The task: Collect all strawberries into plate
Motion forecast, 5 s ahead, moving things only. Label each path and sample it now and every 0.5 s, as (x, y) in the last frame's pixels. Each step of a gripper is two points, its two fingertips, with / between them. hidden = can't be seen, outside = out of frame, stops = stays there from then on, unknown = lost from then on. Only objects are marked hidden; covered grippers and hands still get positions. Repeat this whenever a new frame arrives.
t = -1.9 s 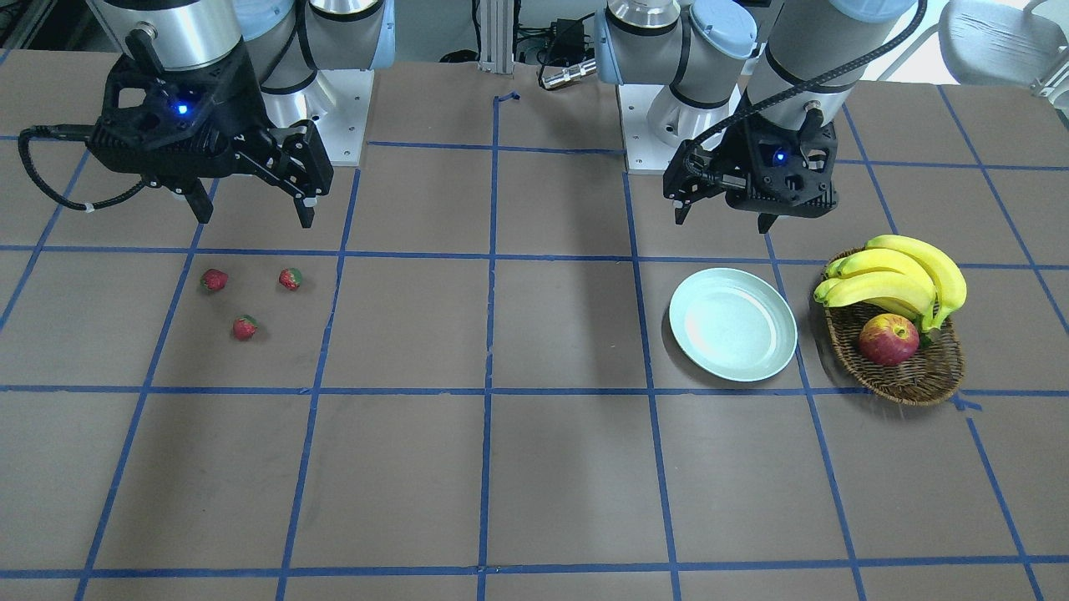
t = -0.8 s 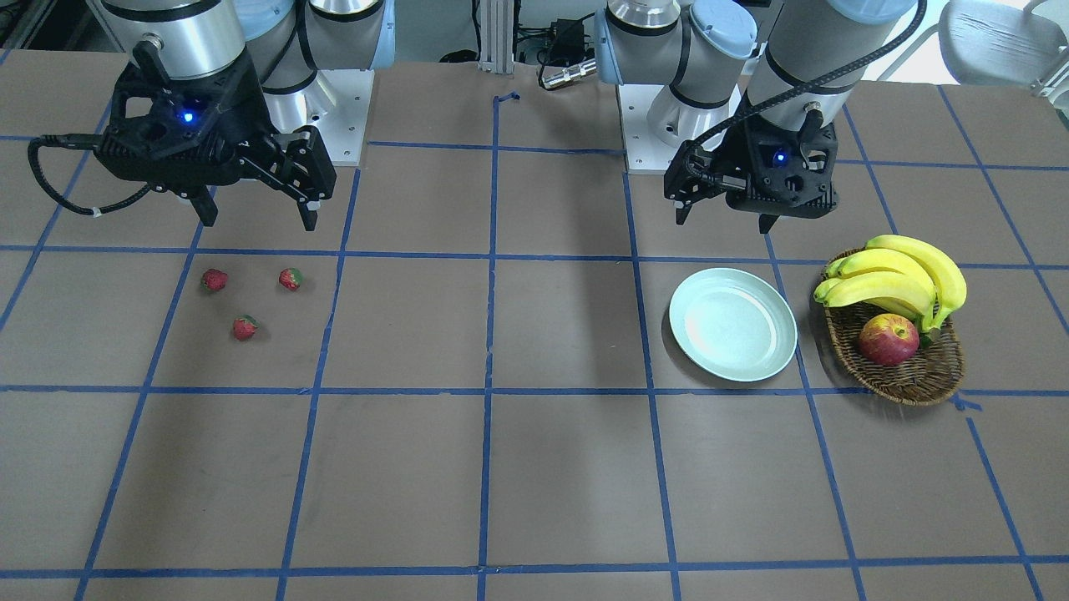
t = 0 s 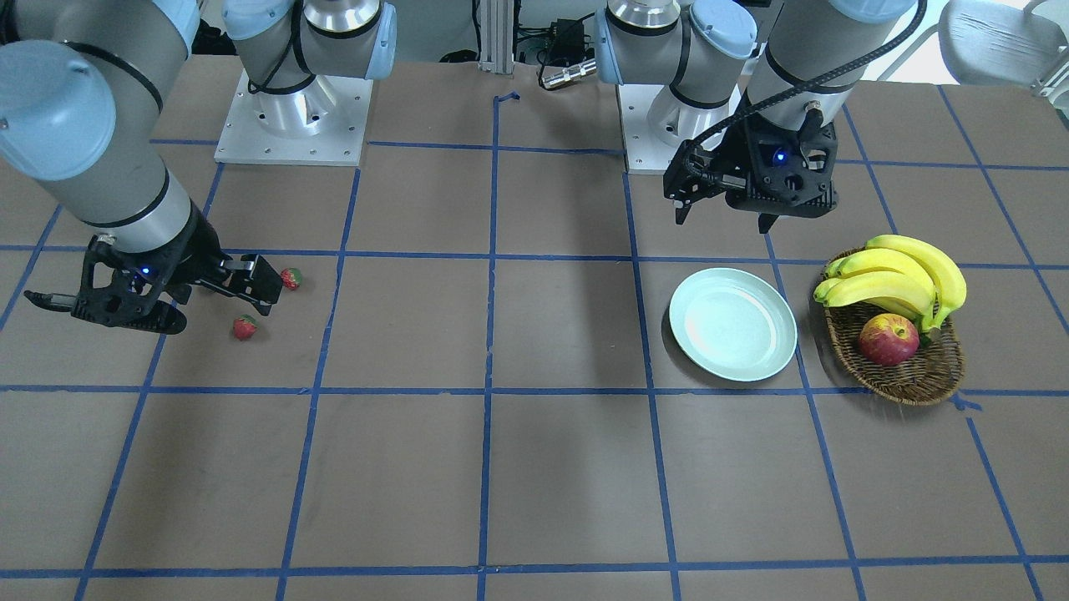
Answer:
red strawberry: (244, 327) (244, 327) (244, 327) (244, 328) (243, 331) (268, 336) (366, 342) (493, 329) (558, 330) stops
robot's right gripper: (264, 308)/(189, 298) (245, 326)/(181, 317) (278, 329)/(222, 323) (275, 329)/(225, 323) (260, 329)/(236, 327) (269, 341)/(247, 339) (377, 342)/(356, 340) (504, 327)/(485, 323) (572, 330)/(554, 325) (583, 327)/(540, 315) (526, 319)/(467, 305)

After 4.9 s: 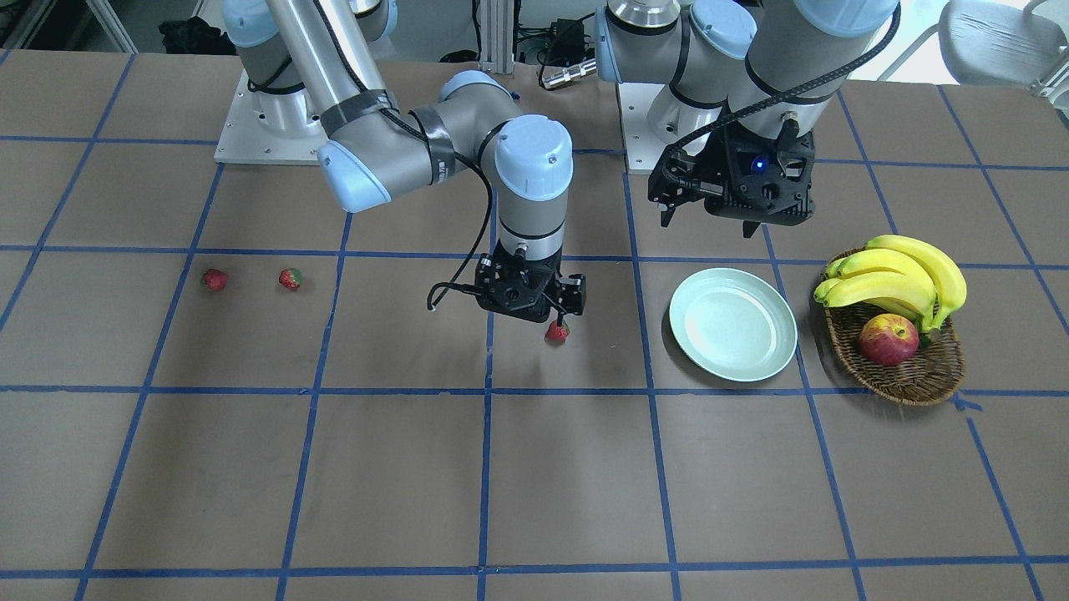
red strawberry: (291, 279) (291, 279) (291, 279) (291, 279) (291, 279) (291, 279) (288, 273) (328, 280) (396, 296) (463, 312) (496, 325)
robot's left gripper: (742, 231)/(667, 222) (741, 232)/(667, 222) (742, 232)/(667, 222) (741, 232)/(666, 222) (741, 231)/(666, 222) (745, 243)/(670, 234) (743, 249)/(669, 243) (762, 248)/(688, 247) (784, 257)/(707, 258) (787, 254)/(709, 257) (770, 263)/(695, 267)
robot's right gripper: (556, 320)/(499, 307) (443, 317)/(380, 303) (331, 301)/(264, 294) (302, 285)/(239, 283) (314, 285)/(257, 283) (313, 287)/(265, 285) (307, 285)/(275, 283) (296, 275)/(273, 274) (342, 294)/(320, 292) (467, 318)/(444, 313) (528, 329)/(503, 323)

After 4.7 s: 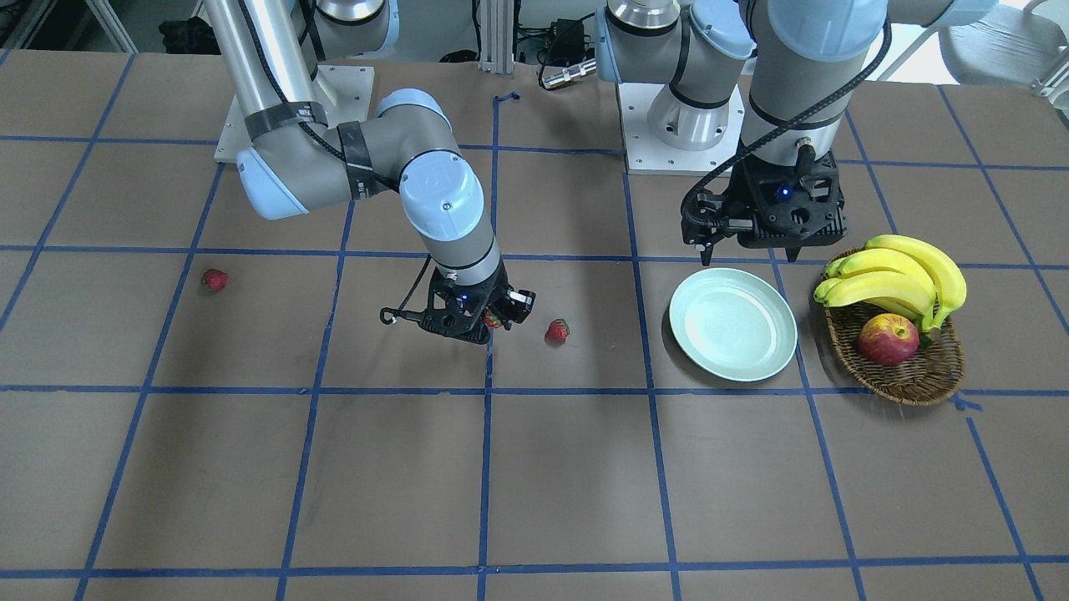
red strawberry: (493, 319) (499, 330) (506, 342) stops
robot's left gripper: (785, 257)/(707, 261) (762, 265)/(687, 267) (763, 272)/(688, 275) (755, 267)/(680, 269) (745, 270)/(671, 273) (743, 270)/(670, 274) (739, 272)/(667, 276) (737, 272)/(666, 276) (744, 269)/(672, 273) (753, 273)/(682, 278) (754, 268)/(683, 274)
robot's right gripper: (507, 323)/(484, 318) (535, 331)/(499, 322) (534, 330)/(481, 319) (436, 319)/(380, 309) (303, 296)/(248, 286) (229, 288)/(177, 281) (232, 290)/(185, 284) (229, 290)/(201, 286) (229, 285)/(208, 282) (229, 282)/(210, 279) (264, 291)/(244, 289)

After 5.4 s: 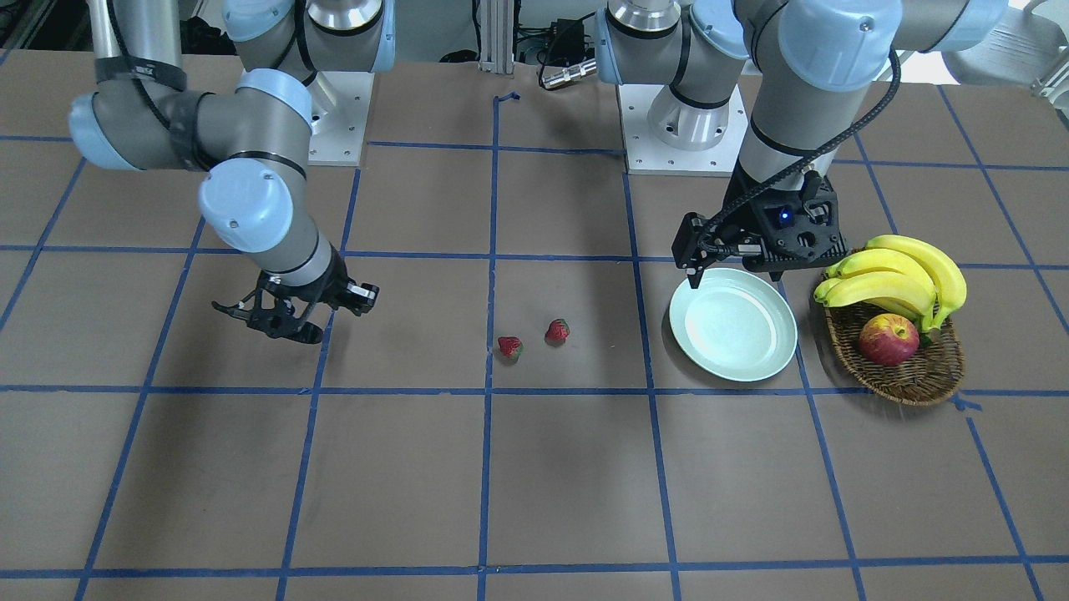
robot's left gripper: (767, 274)/(694, 281) (762, 285)/(691, 293) (760, 288)/(691, 296) (759, 288)/(691, 297) (758, 288)/(690, 297) (744, 289)/(677, 298) (706, 298)/(643, 308) (634, 323)/(574, 331) (591, 327)/(536, 335) (585, 325)/(532, 337) (581, 324)/(537, 335)
robot's right gripper: (353, 309)/(334, 304) (458, 320)/(440, 313) (532, 314)/(515, 306) (548, 308)/(529, 298) (555, 310)/(521, 295) (539, 302)/(500, 287) (446, 256)/(395, 245) (363, 199)/(293, 194) (331, 172)/(243, 165) (329, 186)/(239, 181) (285, 206)/(193, 201)

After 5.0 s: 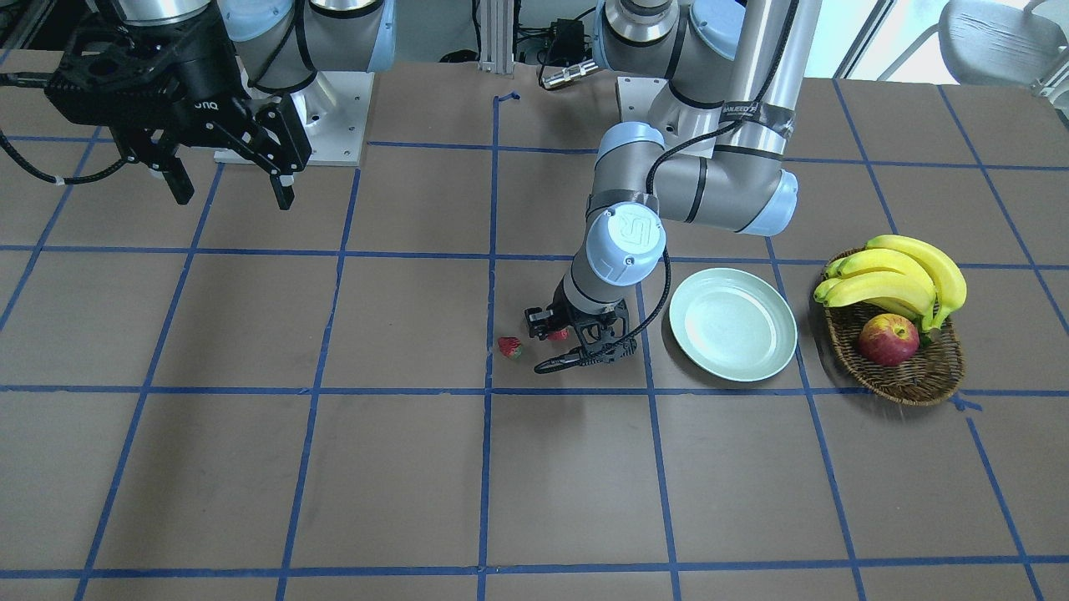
red strawberry: (558, 331) (563, 340) (566, 346) hidden hidden hidden (752, 300) stops
robot's left gripper: (581, 324)/(537, 335) (568, 332)/(551, 336) (605, 357)/(585, 362) (747, 364)/(727, 369) (791, 335)/(773, 341) (800, 327)/(763, 340) (790, 327)/(736, 346) (699, 321)/(646, 343) (616, 317)/(564, 338) (591, 312)/(542, 330) (577, 306)/(529, 325)
robot's right gripper: (285, 206)/(193, 201) (285, 206)/(192, 202) (286, 203)/(195, 199) (307, 198)/(216, 196) (316, 203)/(225, 201) stops

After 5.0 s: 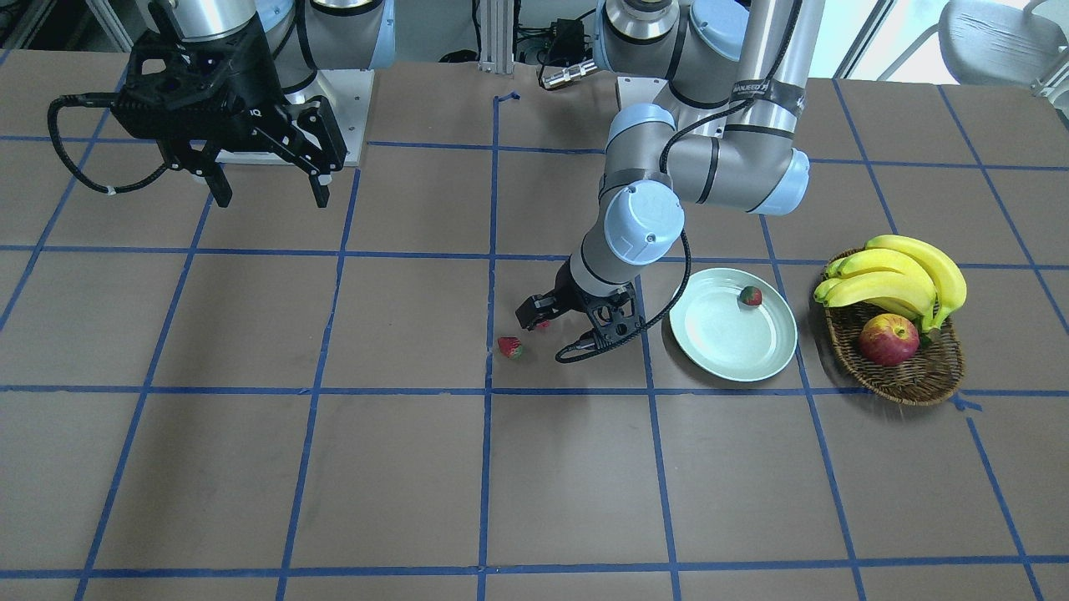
red strawberry: (536, 319) (536, 319) (552, 328) (569, 339) (654, 341) (743, 343) (754, 352) hidden (762, 351) stops
robot's left gripper: (577, 306)/(529, 325) (563, 306)/(522, 324) (549, 313)/(530, 322) (556, 326)/(540, 333) (660, 344)/(643, 351) (761, 332)/(743, 338) (781, 316)/(737, 330) (712, 331)/(662, 350) (616, 327)/(570, 354) (555, 324)/(512, 355) (537, 331)/(497, 363)

